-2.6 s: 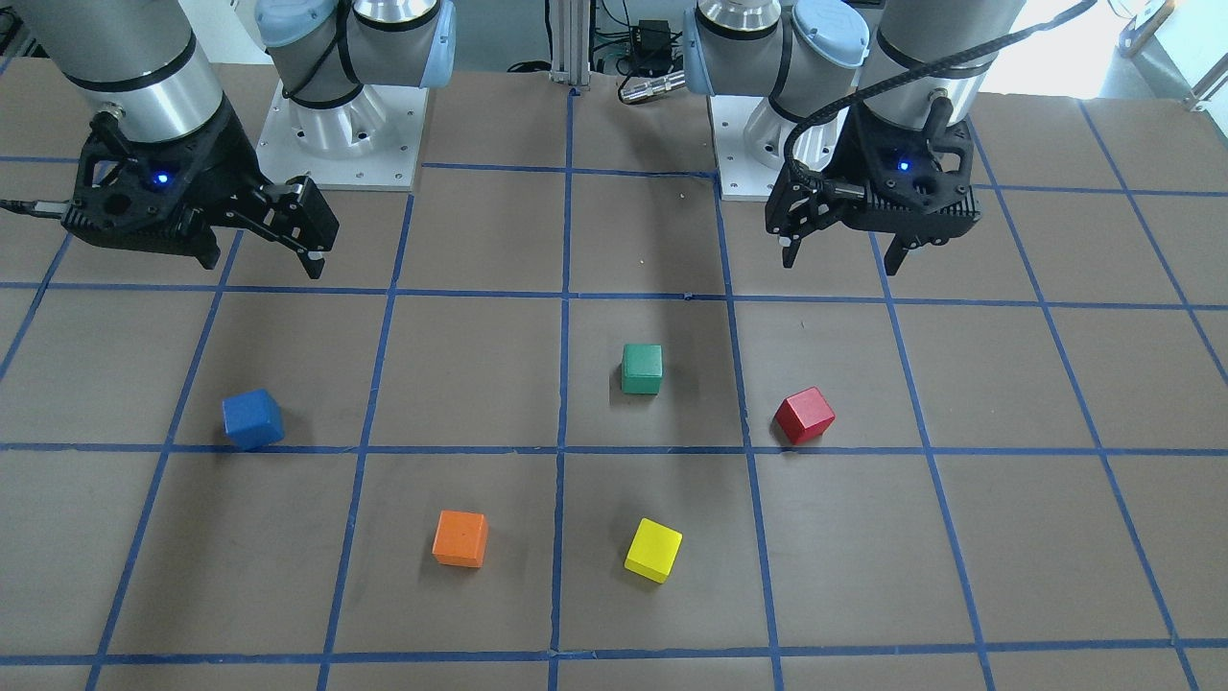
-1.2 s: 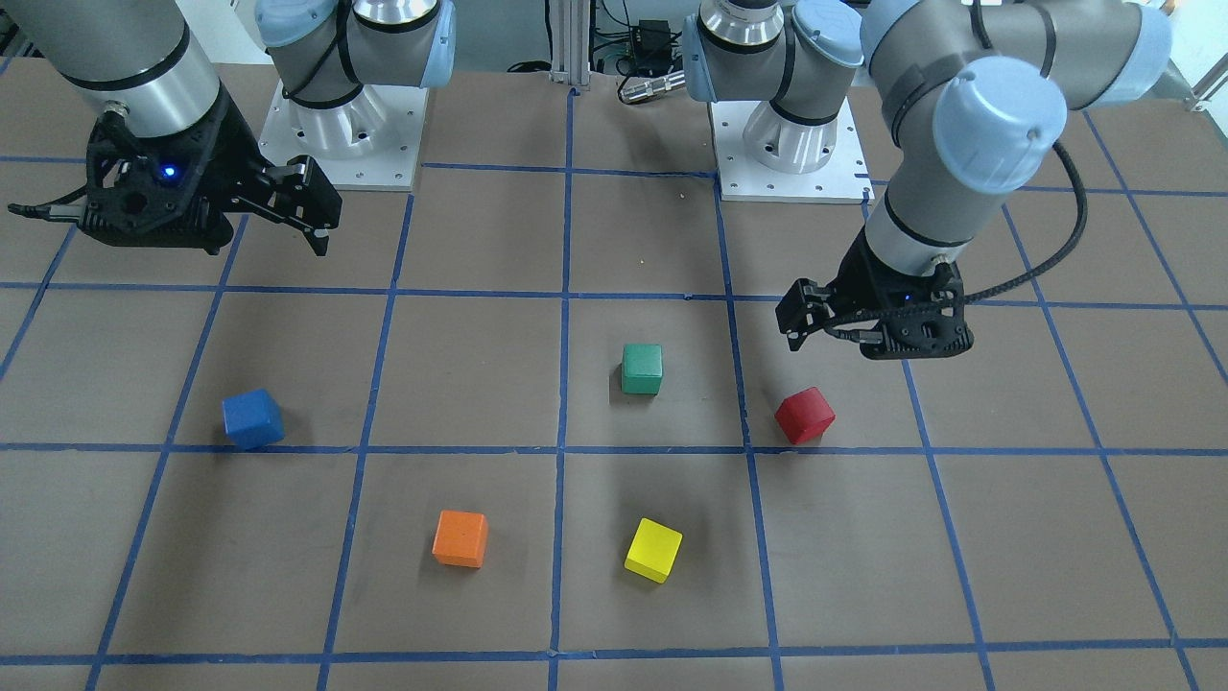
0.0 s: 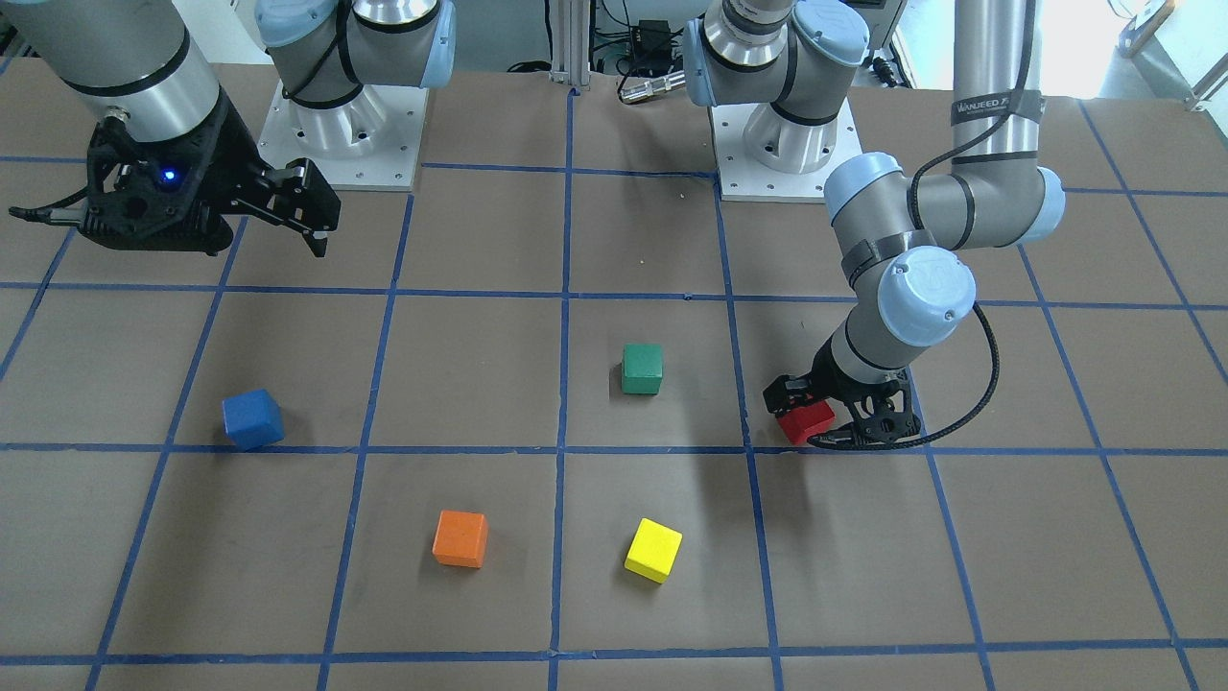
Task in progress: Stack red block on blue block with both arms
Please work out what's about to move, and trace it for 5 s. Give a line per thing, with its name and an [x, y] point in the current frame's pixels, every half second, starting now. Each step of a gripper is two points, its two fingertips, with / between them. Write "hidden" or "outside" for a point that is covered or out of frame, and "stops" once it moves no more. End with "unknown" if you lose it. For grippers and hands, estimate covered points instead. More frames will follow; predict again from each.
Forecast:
red block: [804, 417] [807, 418] [746, 438] [671, 445] [606, 441] [566, 443] [566, 453] stops
robot's left gripper: [840, 398]/[780, 410] [829, 407]/[787, 415] [802, 430]/[761, 430] [651, 430]/[607, 426] [585, 425]/[543, 421] [589, 439]/[548, 435] [612, 435]/[538, 426] [762, 384]/[677, 370] [832, 272]/[742, 261] [841, 255]/[750, 245] [851, 254]/[760, 245]
robot's right gripper: [320, 249]/[222, 248] [320, 249]/[222, 248] [321, 250]/[223, 249] [322, 250]/[225, 249] [322, 250]/[225, 249] [321, 251]/[223, 250] [318, 251]/[220, 250] [323, 250]/[226, 246] [338, 257]/[245, 248] [361, 322]/[269, 314] [476, 428]/[389, 426]

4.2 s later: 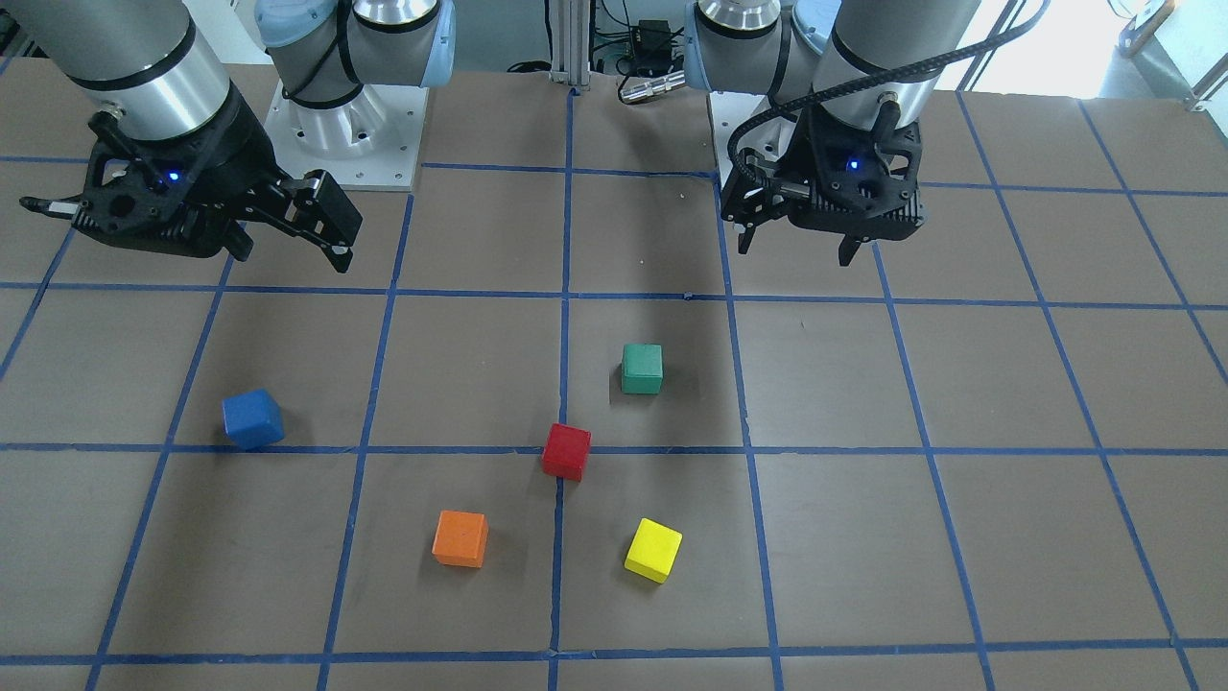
red block: [566, 453] [566, 453] [566, 453] [565, 455] [563, 458] [562, 461] [557, 462] [497, 430] [381, 385] [279, 359] [257, 378]
robot's right gripper: [344, 265]/[253, 255] [406, 381]/[314, 376] [527, 446]/[444, 441] [579, 448]/[506, 431] [598, 448]/[530, 428] [598, 455]/[532, 436] [584, 455]/[545, 444] [543, 431]/[500, 422] [380, 367]/[330, 363] [293, 350]/[242, 358] [227, 377]/[178, 389]

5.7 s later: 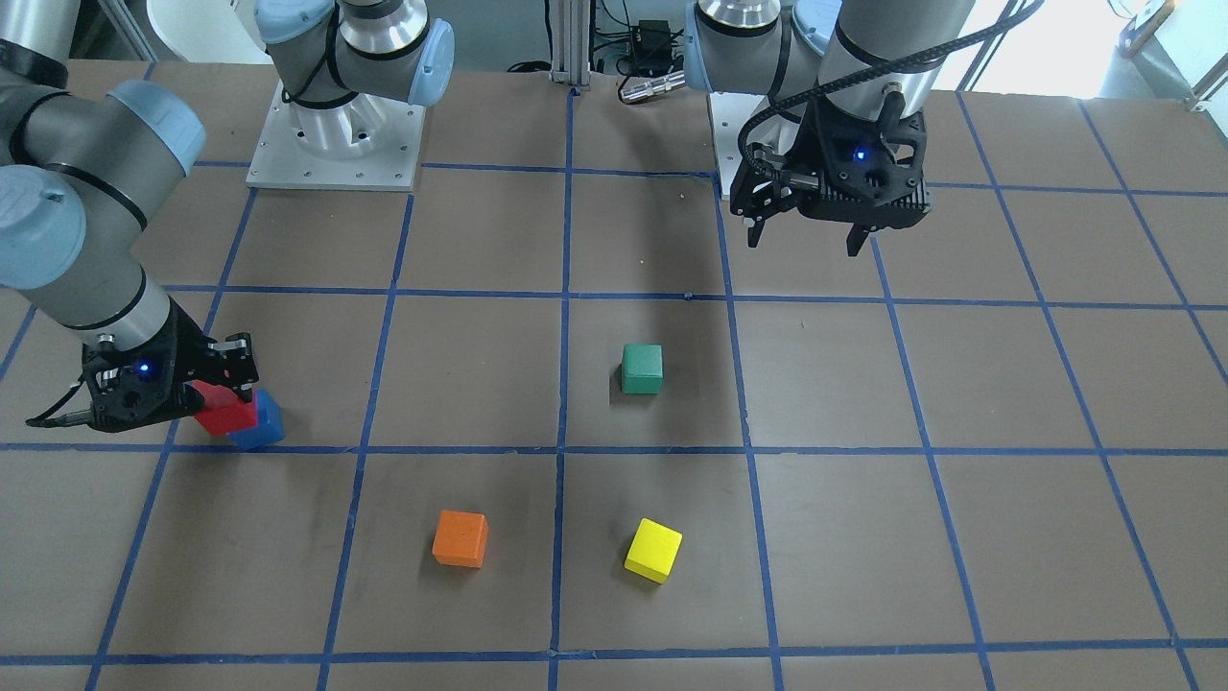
robot's right gripper: [246, 396]/[199, 408] [253, 394]/[207, 405] [255, 391]/[210, 402] [256, 397]/[211, 408] [254, 400]/[208, 410] [258, 397]/[203, 410] [239, 383]/[154, 397] [211, 300]/[114, 308] [292, 270]/[194, 275] [314, 257]/[216, 259] [358, 240]/[261, 248]

